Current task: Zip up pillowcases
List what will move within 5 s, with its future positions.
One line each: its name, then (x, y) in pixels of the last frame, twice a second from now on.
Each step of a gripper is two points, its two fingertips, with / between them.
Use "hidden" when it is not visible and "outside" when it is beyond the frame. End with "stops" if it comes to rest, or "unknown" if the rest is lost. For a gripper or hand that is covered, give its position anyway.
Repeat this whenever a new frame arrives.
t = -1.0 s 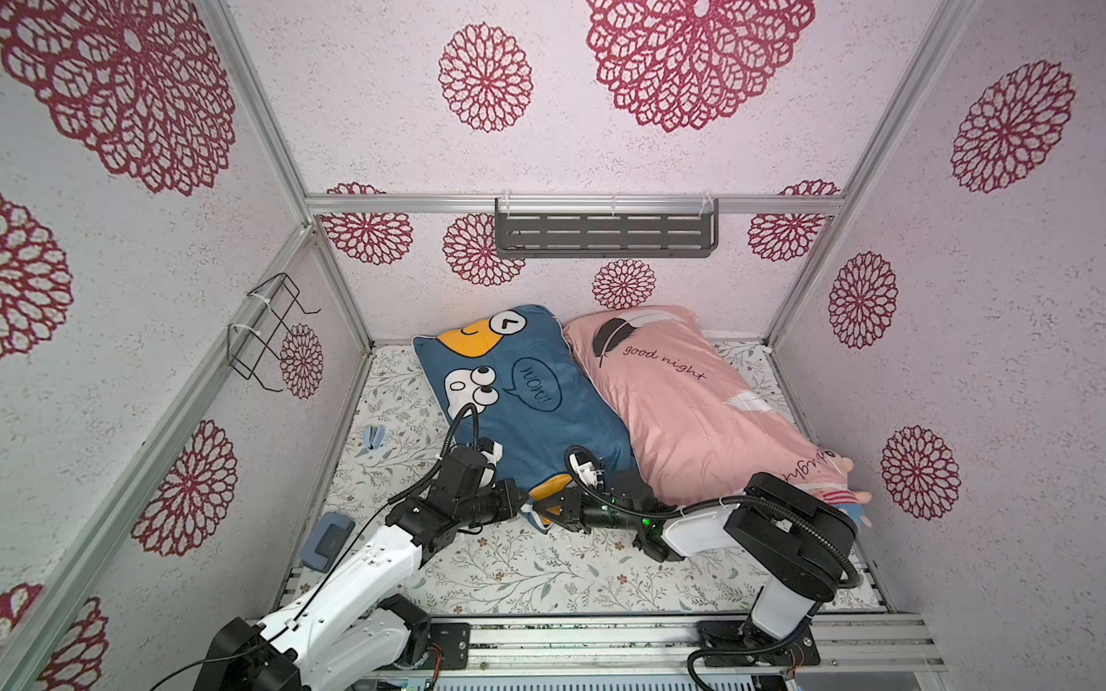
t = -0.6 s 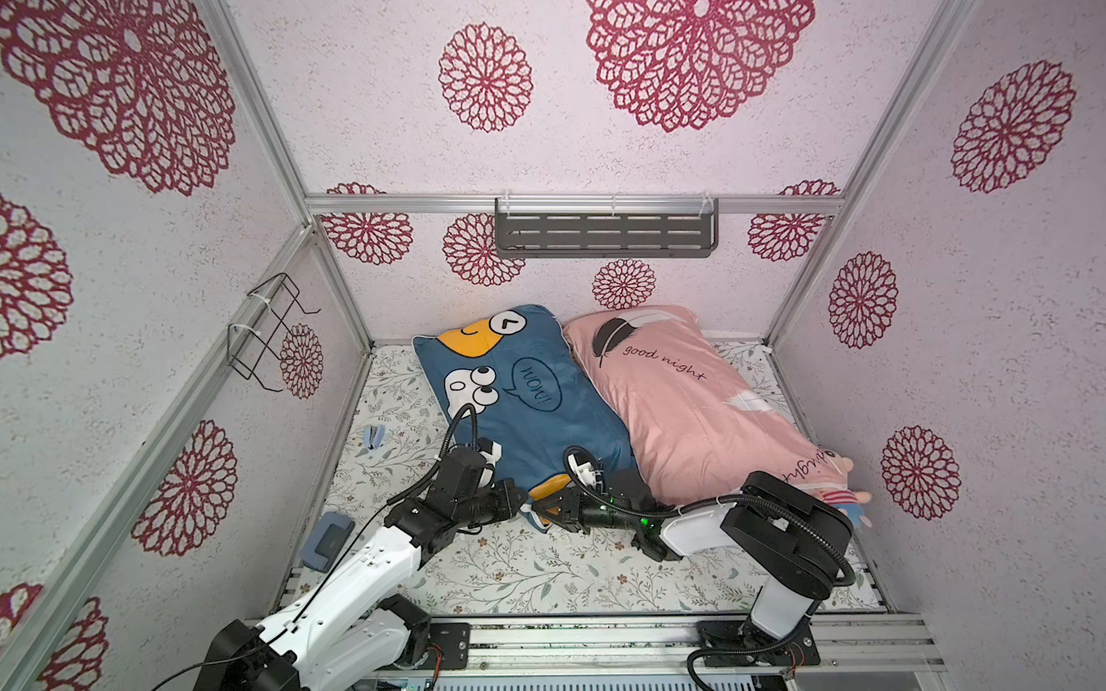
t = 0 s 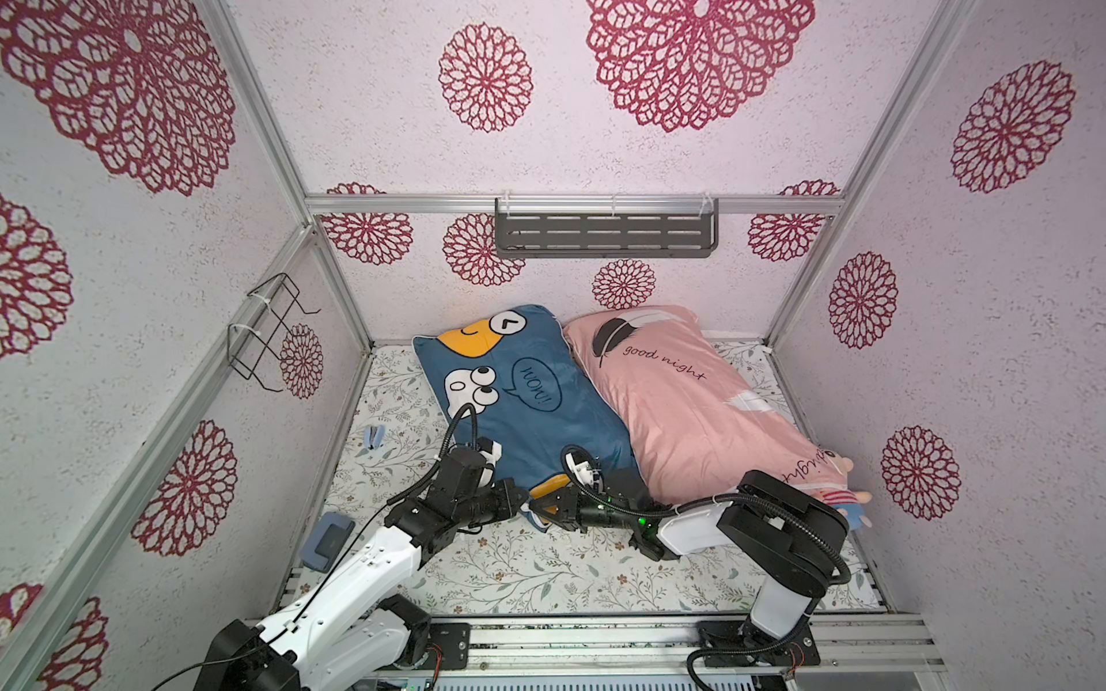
robot's left gripper: (525, 496)/(527, 495) (526, 496)/(528, 496) (528, 497)/(529, 497) (528, 497)/(529, 497) (528, 497)/(529, 497) (526, 498)/(527, 497) (505, 506)/(507, 505) (495, 511)/(496, 510) (474, 516)/(476, 515) (453, 517)/(454, 516) (427, 513)/(429, 511)
robot's right gripper: (530, 505)/(533, 509) (534, 505)/(537, 507) (535, 506)/(538, 508) (533, 504)/(536, 506) (534, 506)/(536, 507) (533, 506)/(533, 506) (535, 516)/(536, 516) (551, 514)/(552, 514) (562, 515)/(563, 515) (578, 515)/(579, 515) (594, 516)/(595, 516)

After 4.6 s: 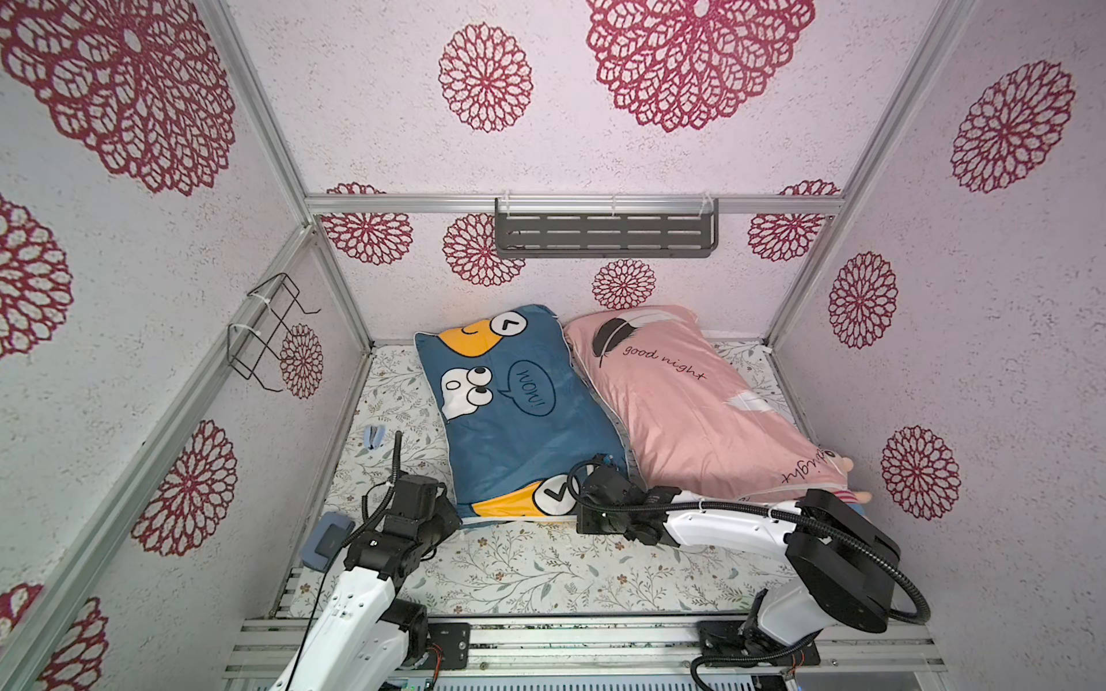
blue cartoon pillow: (520, 415) (516, 417) (513, 420) (513, 426) (513, 432) (513, 432) (505, 430) stops
pink good night pillow: (693, 413) (694, 413) (694, 414) (693, 417) (691, 420) (680, 420) (661, 421) (653, 422) stops
robot's left gripper: (447, 516)/(449, 515) (426, 512)/(427, 511) (422, 510)/(423, 509) (383, 496)/(419, 461) (393, 441)/(438, 417) (381, 441)/(427, 420) (348, 449)/(393, 426) (348, 450)/(392, 431) (365, 436)/(408, 421) (375, 431)/(418, 419) (375, 430)/(418, 417)
robot's right gripper: (581, 515)/(582, 515) (600, 514)/(602, 514) (620, 516)/(622, 516) (611, 478)/(655, 478) (742, 415)/(790, 431) (753, 418)/(794, 437) (709, 429)/(748, 446) (732, 436)/(778, 447) (733, 434)/(781, 445) (727, 433)/(773, 444) (727, 430)/(773, 441)

